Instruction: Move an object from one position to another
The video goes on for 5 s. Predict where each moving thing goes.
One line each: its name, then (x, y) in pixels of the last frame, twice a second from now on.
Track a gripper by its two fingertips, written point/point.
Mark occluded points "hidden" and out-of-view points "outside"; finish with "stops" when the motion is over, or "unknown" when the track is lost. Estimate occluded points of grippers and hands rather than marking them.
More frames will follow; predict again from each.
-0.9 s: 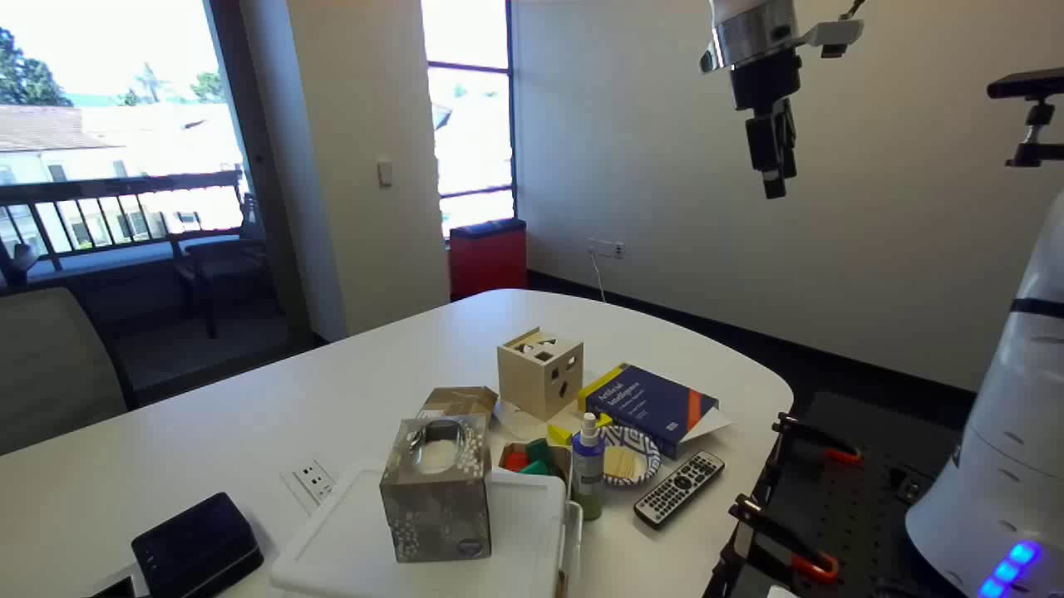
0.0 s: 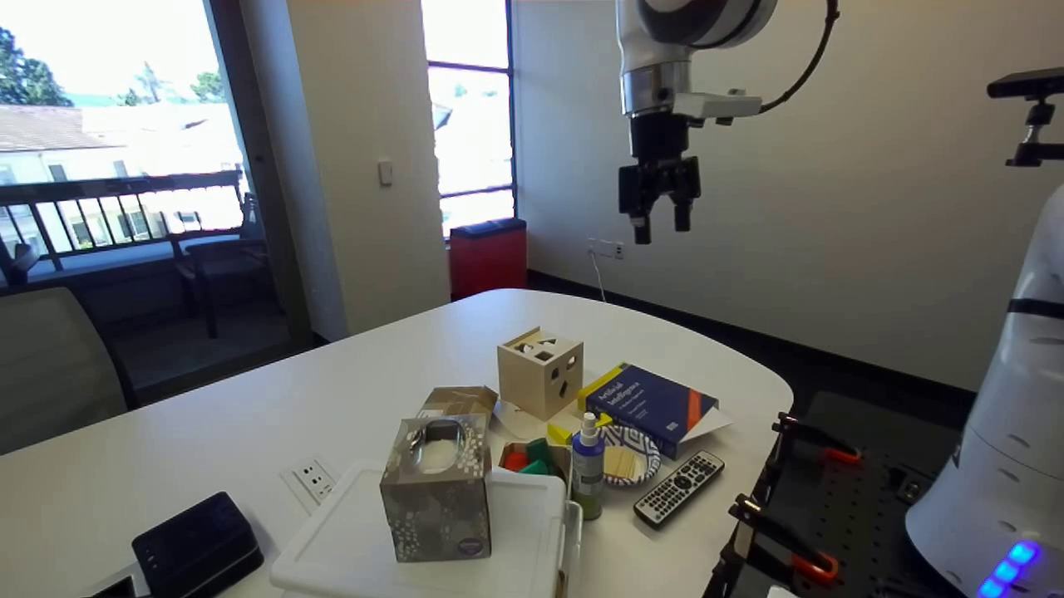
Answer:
gripper: (681, 231)/(647, 243) (573, 265)/(528, 265) (548, 294)/(507, 289) (555, 325)/(517, 318) (561, 345)/(524, 338) (555, 354)/(518, 345) (548, 347)/(512, 336) (544, 344)/(508, 333) (545, 354)/(509, 343) stops

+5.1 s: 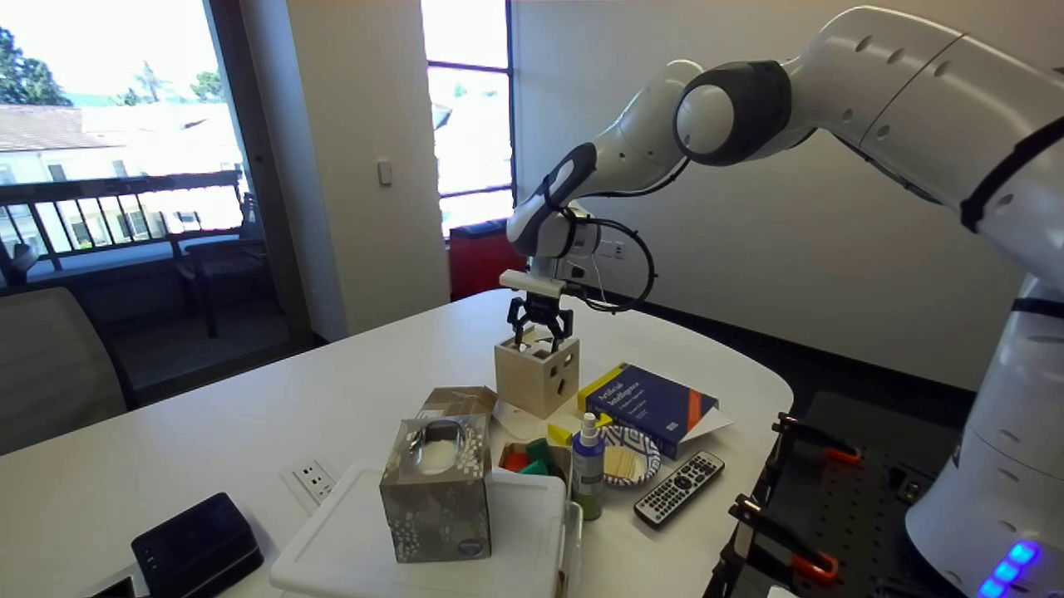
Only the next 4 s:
wooden lid with shape cutouts: (537, 344) (543, 345) (547, 346) (556, 342) (560, 341) (564, 339) stops
gripper: (554, 354)/(520, 344) (562, 354)/(528, 347) (567, 353)/(534, 347) (573, 349)/(540, 343) (578, 346)/(546, 340) (582, 346)/(550, 340) (588, 343)/(557, 337) (589, 342)/(558, 336) (575, 326)/(544, 319)

